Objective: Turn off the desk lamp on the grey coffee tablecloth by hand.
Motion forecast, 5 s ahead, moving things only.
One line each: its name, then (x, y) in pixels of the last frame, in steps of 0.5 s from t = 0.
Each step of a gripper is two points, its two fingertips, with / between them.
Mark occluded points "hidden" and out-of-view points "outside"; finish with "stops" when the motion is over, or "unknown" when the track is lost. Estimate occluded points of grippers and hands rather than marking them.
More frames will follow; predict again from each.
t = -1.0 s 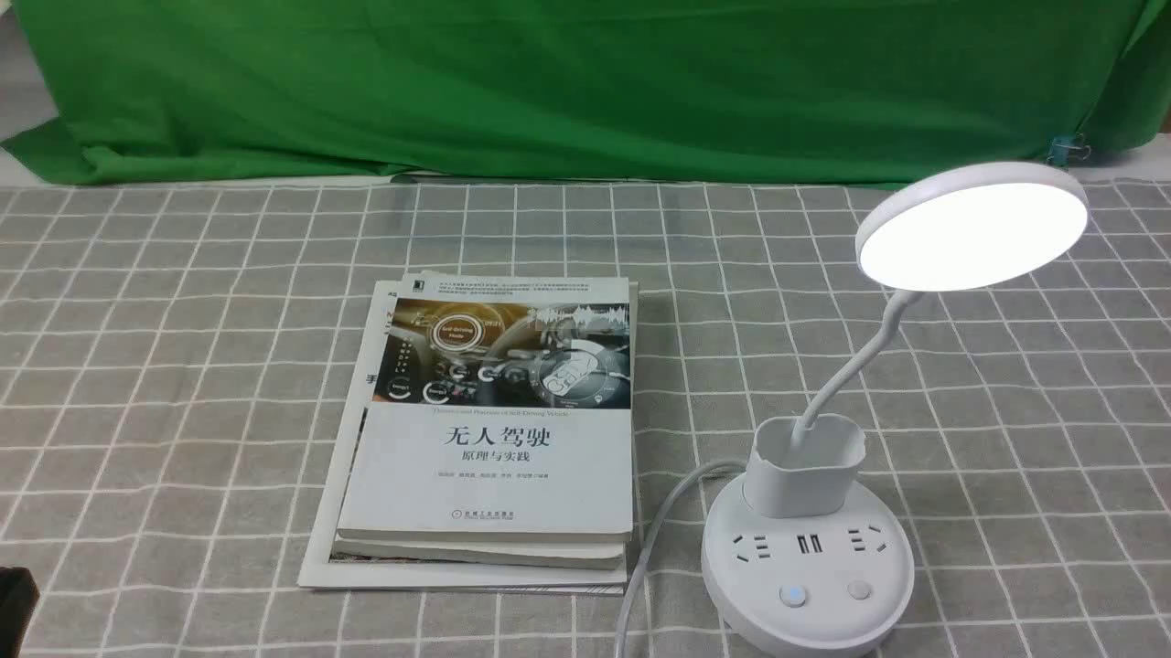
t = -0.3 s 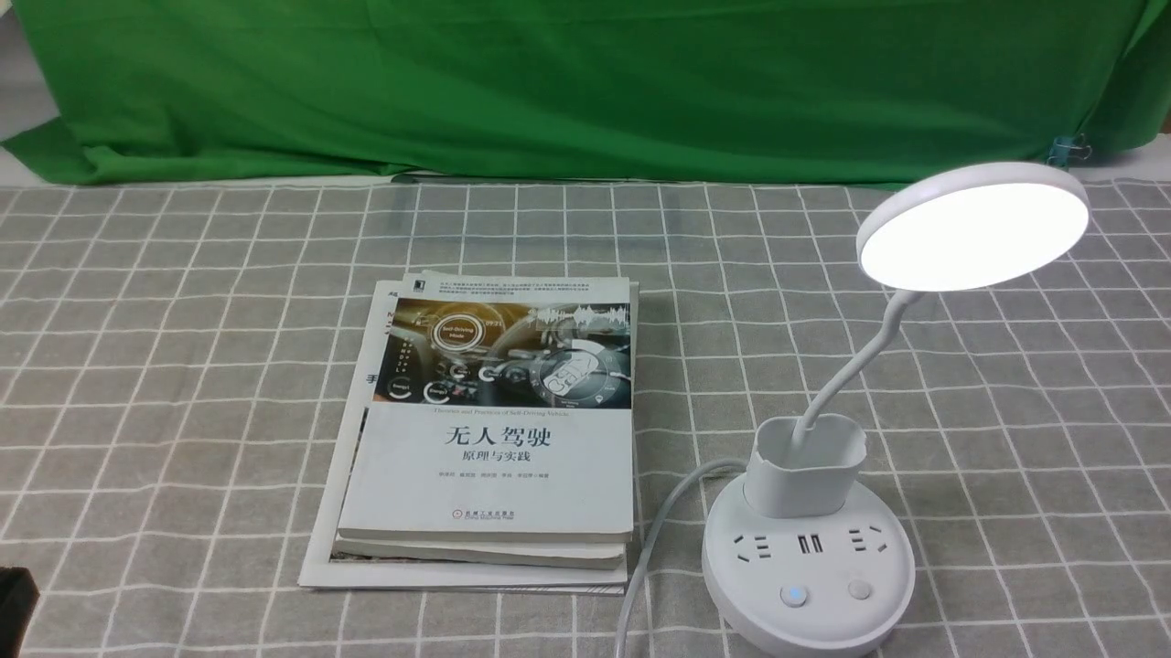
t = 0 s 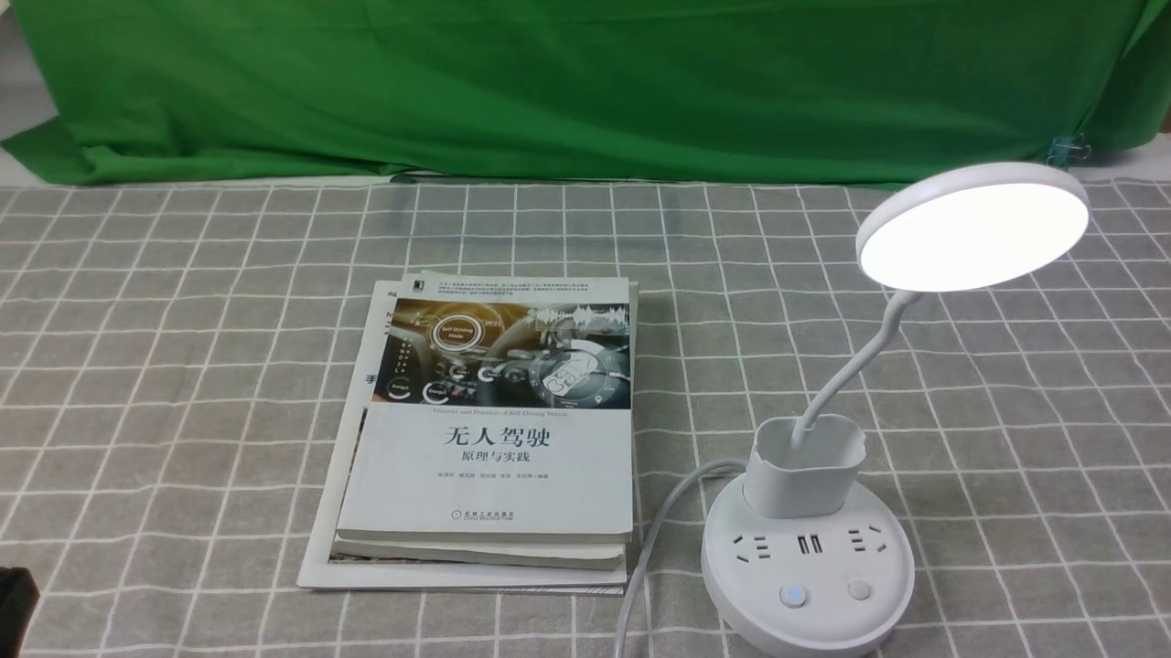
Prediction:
robot's right gripper: outside (1153, 449)/outside (976, 495)/(1012, 490) (879, 604)/(882, 602) (837, 575)/(840, 573) (851, 578)/(854, 576) (854, 585)/(857, 583) (868, 560)/(871, 558) (852, 565)/(856, 563) (847, 564)/(851, 563) (891, 529)/(894, 527)

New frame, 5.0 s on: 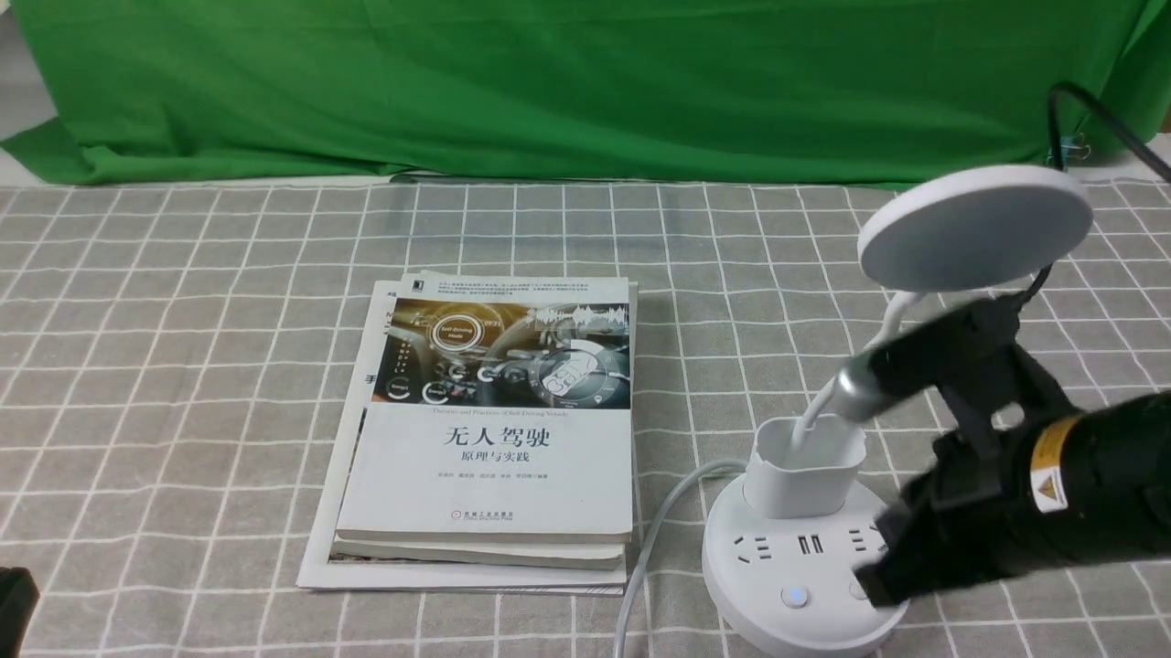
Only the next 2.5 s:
robot's right gripper: (891, 529)/(894, 527) (1091, 513)/(1095, 512) outside outside outside outside

